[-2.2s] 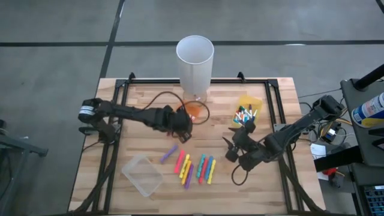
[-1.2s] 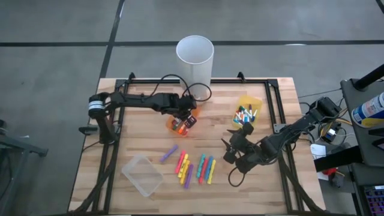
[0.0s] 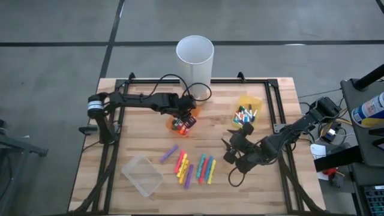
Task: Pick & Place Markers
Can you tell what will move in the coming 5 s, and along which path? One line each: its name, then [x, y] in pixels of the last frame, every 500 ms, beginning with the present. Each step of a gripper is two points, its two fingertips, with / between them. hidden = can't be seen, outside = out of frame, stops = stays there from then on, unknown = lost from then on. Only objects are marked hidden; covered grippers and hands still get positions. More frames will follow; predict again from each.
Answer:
robot's left gripper: [185, 112]/[188, 116] [185, 116]/[185, 116] [188, 121]/[188, 121] [181, 132]/[181, 132] [178, 135]/[178, 135] [177, 135]/[179, 137] [178, 138]/[180, 141] [178, 138]/[180, 141] [172, 148]/[174, 151] stops
robot's right gripper: [222, 138]/[227, 130] [222, 137]/[228, 129] [222, 148]/[225, 138] [222, 154]/[224, 144] [226, 149]/[226, 149] [237, 140]/[237, 140] [246, 137]/[246, 137] [246, 132]/[246, 132] stops

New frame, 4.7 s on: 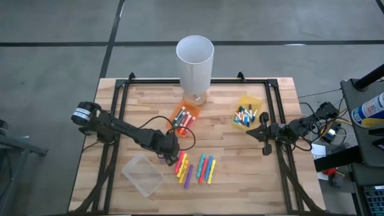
purple highlighter: [169, 154] [169, 154] [168, 153] [168, 152] [163, 151] [151, 160] [144, 168] [143, 171] [144, 172] stops
robot's left gripper: [169, 148]/[172, 152] [169, 149]/[171, 152] [169, 149]/[172, 152] [170, 151]/[171, 152] [166, 150]/[167, 152] [155, 163]/[156, 164] [146, 170]/[147, 172] [145, 172]/[146, 174] [145, 170]/[147, 175] [148, 171]/[150, 177] [161, 158]/[165, 163]

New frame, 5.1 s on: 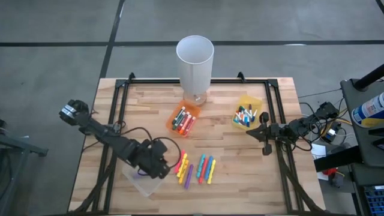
pink highlighter: [180, 161] [180, 161] [180, 161] [180, 161] [179, 161] [176, 160] [175, 159] [172, 158] hidden hidden hidden
robot's left gripper: [164, 157]/[168, 162] [179, 153]/[182, 157] [181, 151]/[185, 155] [179, 153]/[183, 157] [178, 153]/[182, 157] [179, 154]/[180, 156] [177, 153]/[178, 154] [177, 153]/[178, 155] [168, 157]/[168, 159] [155, 162]/[155, 165] [146, 169]/[146, 171]

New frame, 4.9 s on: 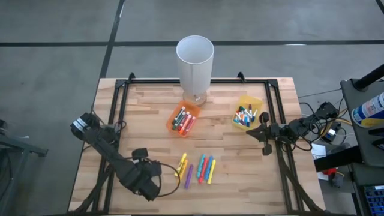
yellow highlighter: [181, 164] [181, 164] [181, 164] [181, 164] [181, 164] [181, 164] [181, 164] [181, 164] [181, 164] [176, 162] [173, 159]
robot's left gripper: [147, 167]/[147, 170] [146, 173]/[146, 176] [148, 172]/[149, 177] [159, 164]/[161, 169] [179, 164]/[181, 168] [189, 161]/[192, 166] [186, 156]/[189, 160] [183, 153]/[187, 157] [183, 157]/[186, 160] [181, 156]/[184, 160] [180, 155]/[181, 157]

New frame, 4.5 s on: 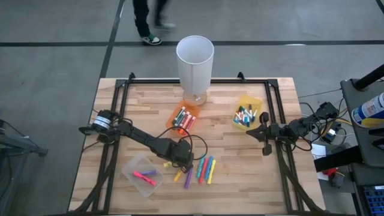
yellow highlighter: [176, 162] [173, 159] hidden hidden hidden hidden hidden hidden [150, 178] stops
robot's left gripper: [181, 156]/[184, 160] [180, 155]/[181, 157] [171, 153]/[172, 155] [159, 167]/[159, 169] [150, 173]/[150, 175] [151, 171]/[152, 177] [158, 170]/[160, 177] [189, 161]/[192, 166] [190, 154]/[194, 158] [184, 162]/[188, 166] [183, 168]/[186, 172]

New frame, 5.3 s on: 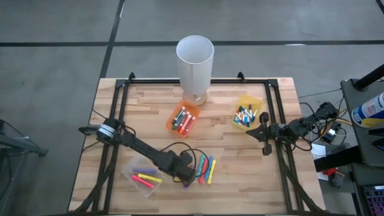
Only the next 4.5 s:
robot's left gripper: [182, 168]/[185, 172] [183, 167]/[184, 168] [178, 159]/[179, 160] [158, 164]/[158, 166] [144, 170]/[145, 172] [141, 173]/[141, 176] [140, 171]/[141, 177] [142, 171]/[142, 177] [159, 171]/[162, 176] [185, 168]/[189, 172]

